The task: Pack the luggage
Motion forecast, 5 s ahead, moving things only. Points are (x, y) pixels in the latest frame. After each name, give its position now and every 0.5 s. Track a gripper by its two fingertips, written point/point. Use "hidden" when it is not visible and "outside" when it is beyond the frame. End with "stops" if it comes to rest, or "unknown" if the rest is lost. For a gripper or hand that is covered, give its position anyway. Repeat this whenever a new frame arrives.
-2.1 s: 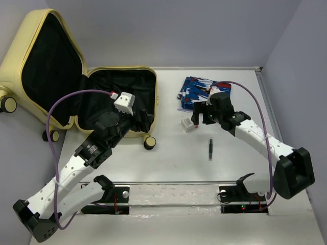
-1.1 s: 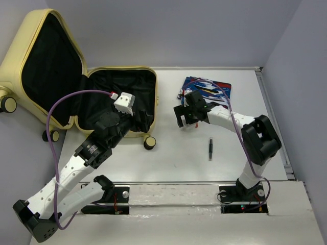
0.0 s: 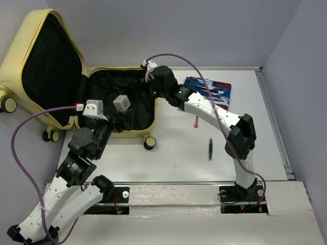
small white box: (122, 103) (118, 120) stops
pink makeup brush: (197, 119) (197, 119) (190, 115) (167, 103) hidden hidden hidden hidden hidden (98, 112) (98, 112)
thin purple cosmetic tool: (186, 110) (185, 110) (180, 109) (172, 108) (172, 108) (172, 108) (175, 110) (172, 108) (154, 102) (146, 115) (146, 115)
black cosmetic pen: (211, 149) (211, 149) (211, 149) (211, 149) (211, 149) (211, 149) (211, 149) (211, 149) (211, 149) (210, 149) (197, 139)
robot's left gripper: (114, 106)/(133, 108) (118, 107)/(137, 109) (125, 108)/(143, 111) (114, 106)/(133, 107) (113, 106)/(132, 107) (114, 106)/(133, 107) (115, 106)/(133, 107) (114, 106)/(133, 107) (114, 106)/(133, 107) (115, 107)/(133, 109) (115, 107)/(133, 110)
robot's right gripper: (133, 96)/(147, 89) (193, 113)/(202, 113) (196, 118)/(197, 118) (145, 92)/(151, 90) (168, 94)/(174, 90) (170, 109)/(175, 104) (173, 111)/(174, 111) (177, 108)/(177, 108) (143, 98)/(157, 91) (204, 135)/(217, 138) (208, 139)/(209, 140)

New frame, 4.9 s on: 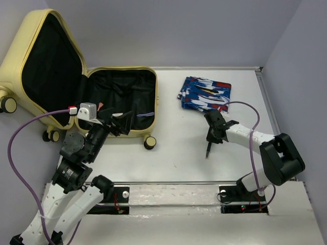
black cosmetic pen: (209, 148) (149, 104) (126, 116) (126, 116) hidden (126, 116) (126, 116) (126, 116) (126, 116) hidden hidden
blue patterned folded cloth: (205, 97) (205, 97) (205, 97) (205, 97) (188, 115) (189, 118) (183, 115) (210, 118) (209, 117) (206, 114) (200, 108)
robot's left gripper: (115, 107)/(133, 110) (114, 107)/(132, 110) (115, 106)/(133, 109) (126, 107)/(142, 110) (156, 115)/(170, 116) (167, 120)/(183, 121) (165, 119)/(182, 120) (173, 119)/(189, 120) (183, 110)/(197, 110) (190, 104)/(200, 103) (194, 100)/(196, 100)
robot's right gripper: (210, 140)/(210, 141) (145, 90)/(151, 90) (215, 91)/(227, 99) (223, 106)/(223, 107) (192, 129)/(199, 137) (207, 122)/(218, 132) (203, 119)/(206, 123) (232, 127)/(232, 128) (230, 128)/(231, 129) (228, 127)/(229, 128) (223, 126)/(224, 126)

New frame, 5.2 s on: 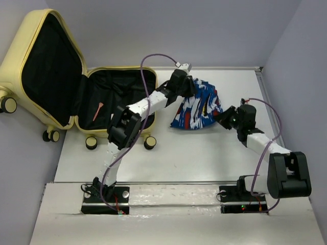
yellow hard-shell suitcase: (76, 83) (76, 83) (76, 83) (76, 83) (76, 83) (81, 82) (104, 87) (132, 98) (148, 105) (155, 106) (155, 106)
blue patterned folded cloth: (197, 106) (158, 81) (124, 90) (117, 100) (117, 100) (118, 100) hidden hidden hidden hidden hidden
robot's left gripper: (195, 91)/(197, 91) (152, 52)/(154, 51) (89, 69)/(104, 59) (42, 114)/(58, 95) (36, 113)/(49, 100) (37, 102)/(37, 102) (93, 108)/(95, 107) (144, 100)/(165, 109) (96, 75)/(114, 68) (94, 52)/(108, 43) (107, 57)/(118, 50)
robot's right gripper: (213, 116)/(214, 117) (184, 83)/(185, 84) (135, 101)/(146, 101) (143, 102)/(153, 100) (143, 106)/(154, 102) (150, 111)/(162, 108) (162, 107)/(163, 107) (170, 109)/(171, 109) (193, 112)/(207, 113) (186, 106)/(186, 106) (179, 150)/(179, 150)

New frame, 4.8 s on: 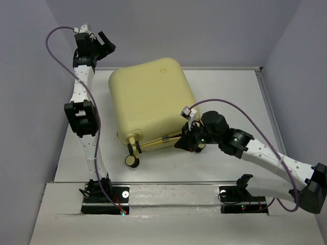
yellow hard-shell suitcase: (155, 106) (154, 106) (152, 105) (156, 108) (157, 107) (157, 107) (156, 106) (150, 104) (144, 103) stops
robot's left gripper: (102, 53)/(114, 46) (114, 58)/(124, 53) (113, 81)/(121, 74) (98, 107)/(107, 98) (122, 113)/(135, 109) (116, 68)/(131, 61) (105, 72)/(117, 64) (107, 87)/(118, 79) (95, 73)/(109, 65) (117, 121)/(130, 119) (128, 134)/(139, 133)
robot's right gripper: (174, 144)/(174, 144) (181, 144)/(181, 144) (184, 132)/(184, 132) (185, 85)/(190, 85) (146, 69)/(156, 69) (190, 100)/(190, 100) (194, 135)/(194, 135) (190, 113)/(191, 113) (184, 103)/(195, 101) (174, 147)/(177, 143) (164, 145)/(169, 139)

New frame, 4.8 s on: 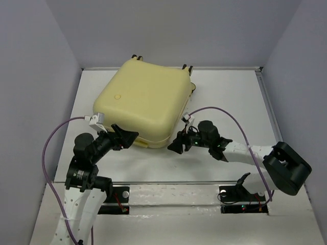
yellow hard-shell suitcase: (144, 103) (143, 103) (143, 102) (143, 102) (143, 101) (148, 99) (157, 94) (166, 88) stops
robot's left gripper: (126, 133)/(137, 132) (133, 135)/(144, 134) (141, 137)/(153, 136) (141, 137)/(153, 135) (142, 136)/(154, 135) (156, 133)/(167, 132) (176, 123)/(189, 123) (165, 110)/(178, 109) (150, 139)/(161, 135) (157, 130)/(166, 124) (160, 129)/(169, 123)
robot's right gripper: (167, 147)/(172, 142) (164, 141)/(168, 138) (162, 141)/(166, 138) (162, 142)/(164, 140) (161, 141)/(161, 141) (174, 140)/(174, 140) (165, 153)/(165, 153) (179, 149)/(179, 149) (200, 121)/(206, 121) (202, 118)/(207, 118) (200, 118)/(204, 116)

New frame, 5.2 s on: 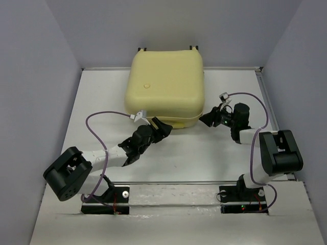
yellow hard-shell suitcase: (166, 88) (165, 88) (165, 88) (164, 89) (164, 90) (164, 90) (164, 90) (160, 92) (152, 96) stops
robot's left gripper: (162, 130)/(171, 126) (171, 120)/(181, 117) (175, 117)/(187, 115) (174, 120)/(186, 119) (156, 120)/(167, 117) (150, 132)/(161, 127) (154, 128)/(161, 121) (153, 126)/(154, 125) (134, 131)/(136, 129) stops
robot's right gripper: (199, 117)/(202, 115) (198, 116)/(198, 116) (197, 119)/(197, 119) (193, 126)/(193, 126) (164, 164)/(164, 163) (185, 144)/(185, 144) (188, 142)/(188, 142) (192, 140)/(196, 139) (182, 136)/(188, 133) (172, 138)/(177, 133) (173, 133)/(174, 133)

